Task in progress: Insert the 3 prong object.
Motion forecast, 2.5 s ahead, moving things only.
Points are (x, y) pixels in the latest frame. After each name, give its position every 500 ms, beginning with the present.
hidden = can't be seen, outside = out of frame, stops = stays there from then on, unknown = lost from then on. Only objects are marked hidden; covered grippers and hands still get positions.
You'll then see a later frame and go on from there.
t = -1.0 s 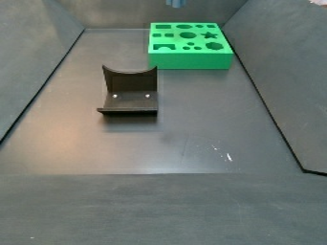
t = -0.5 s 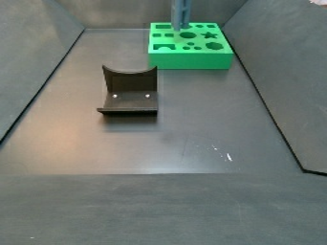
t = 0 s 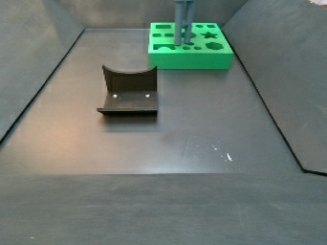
blue three-prong peg: (184, 19) (200, 21) (197, 24) stops

